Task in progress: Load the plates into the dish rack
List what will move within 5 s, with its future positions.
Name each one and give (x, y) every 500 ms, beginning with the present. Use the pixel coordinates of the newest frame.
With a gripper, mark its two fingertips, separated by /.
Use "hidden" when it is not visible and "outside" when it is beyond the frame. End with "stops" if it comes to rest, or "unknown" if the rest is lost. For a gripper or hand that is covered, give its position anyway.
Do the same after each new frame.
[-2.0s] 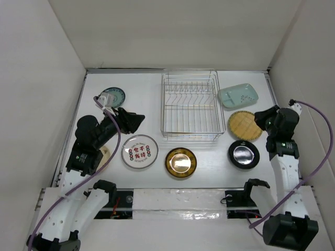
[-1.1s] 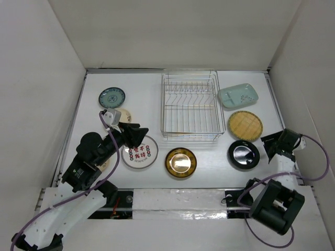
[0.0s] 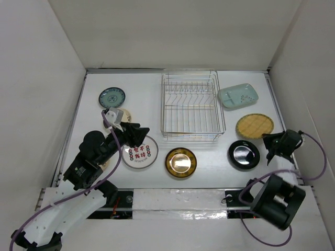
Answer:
round woven bamboo plate: (254, 126) (256, 84) (216, 79) (205, 86) (213, 78) (207, 86) stops
pale green rectangular plate: (238, 96) (238, 96) (238, 96) (238, 96) (238, 96) (238, 96) (238, 96) (238, 96) (238, 96) (238, 96) (237, 84)
robot's right gripper: (263, 134)/(263, 134) (266, 92)/(266, 92) (227, 78)/(227, 78) (216, 82)/(216, 82) (224, 75)/(224, 75) (215, 81)/(217, 82) (234, 87)/(234, 87) (238, 106)/(243, 113) (239, 103)/(241, 110) (239, 104)/(239, 104) (263, 77)/(263, 77)

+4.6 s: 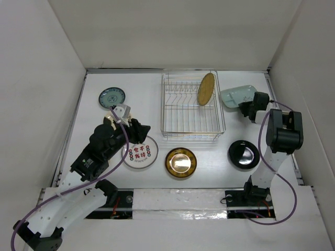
pale green rectangular plate: (239, 97) (236, 81) (233, 66) (225, 74) (219, 83) (217, 89) (215, 92) (213, 95) (211, 97) stops
glossy black plate: (244, 155) (244, 155) (244, 155) (244, 155) (244, 155) (244, 155) (244, 155) (244, 155) (244, 155) (243, 154) (239, 138)
robot's right gripper: (241, 105)/(241, 105) (263, 67)/(263, 67) (241, 70)/(241, 70) (228, 79)/(228, 79) (228, 77)/(228, 77) (227, 86)/(227, 86) (223, 88)/(223, 88) (219, 83)/(227, 83) (256, 131)/(256, 131) (239, 145)/(239, 145) (237, 125)/(237, 125)

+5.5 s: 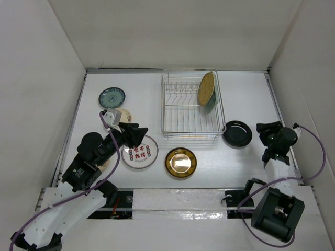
glossy black plate: (238, 134) (239, 131) (247, 91) (221, 73) (200, 78) (199, 87) (198, 90) stops
amber plate with dark rim: (181, 163) (181, 163) (181, 163) (181, 163) (181, 163) (181, 163) (181, 163) (181, 163) (180, 163) (177, 138) (181, 82)
robot's left gripper: (139, 124)/(147, 128) (139, 124)/(147, 127) (139, 124)/(148, 127) (137, 122)/(146, 125) (137, 122)/(146, 125) (138, 122)/(146, 125) (137, 122)/(146, 125) (139, 122)/(144, 124) (136, 121)/(141, 122) (135, 121)/(140, 122) (127, 120)/(133, 120)
robot's right gripper: (258, 124)/(261, 130) (248, 139)/(248, 139) (272, 110)/(272, 110) (226, 62)/(226, 62) (217, 72)/(217, 72) (209, 80)/(209, 80) (202, 84)/(209, 83) (202, 146)/(207, 146) (193, 165)/(197, 167) (187, 170)/(187, 170) (195, 82)/(195, 82)

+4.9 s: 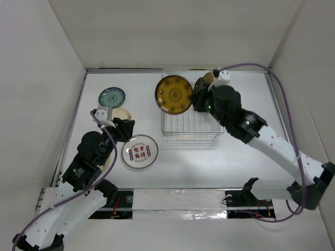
amber plate with dark rim: (174, 94) (185, 84) (192, 87) (192, 90) (194, 91) (194, 91) (194, 91) (194, 91) hidden hidden (194, 91)
white plate with red characters: (140, 152) (140, 152) (140, 152) (140, 152) (140, 152) (140, 152) (133, 152) (150, 141) (178, 83) hidden (188, 89)
robot's right gripper: (189, 97)/(189, 97) (206, 78)/(206, 78) (206, 82)/(206, 82) (194, 88)/(201, 87) (165, 134)/(165, 134) (150, 162)/(156, 163) (148, 158)/(148, 158) (161, 151)/(161, 151) (196, 82)/(196, 82) (196, 84)/(196, 84) (186, 87)/(194, 87)

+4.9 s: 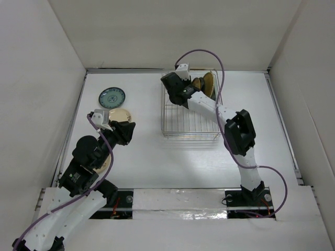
cream plate with small floral motifs: (95, 159) (95, 159) (95, 159) (95, 159) (88, 167) (96, 147) hidden hidden hidden hidden hidden
robot's left gripper: (128, 121)/(134, 122) (119, 119)/(121, 119) (81, 118)/(85, 118) (75, 127)/(82, 126) (75, 130)/(83, 129) (82, 130)/(90, 129) (101, 124)/(109, 124) (116, 124)/(124, 124) stops
robot's right gripper: (190, 89)/(192, 89) (157, 89)/(157, 89) (107, 143)/(114, 139) (99, 155)/(108, 152) (103, 160)/(103, 160) (111, 145)/(111, 145) (145, 107)/(145, 107) (194, 73)/(194, 73) (196, 81)/(196, 81) stops

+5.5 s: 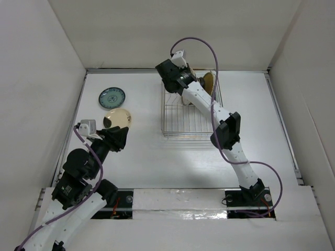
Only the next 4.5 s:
cream plate with small floral motifs: (187, 79) (182, 87) (182, 90) (182, 92) (182, 92) (182, 92) (182, 92) (182, 92) (182, 92) hidden
cream plate with dark patch: (117, 121) (117, 121) (117, 121) (117, 121) (118, 120) (120, 118) (125, 121) (139, 121) (150, 121) (159, 107)
robot's left gripper: (119, 126)/(127, 127) (118, 126)/(126, 127) (123, 126)/(130, 125) (130, 122)/(133, 121) (101, 135)/(105, 126) (110, 127)/(111, 125) (114, 135)/(115, 134) (121, 122)/(122, 122) (130, 125)/(131, 125) (123, 120)/(136, 119)
robot's right gripper: (195, 78)/(195, 78) (188, 82)/(189, 82) (187, 80)/(187, 80) (202, 125)/(202, 125) (194, 137)/(197, 136) (189, 142)/(192, 140) (183, 139)/(186, 137) (151, 123)/(163, 116) (152, 113)/(153, 112) (165, 101)/(165, 101)

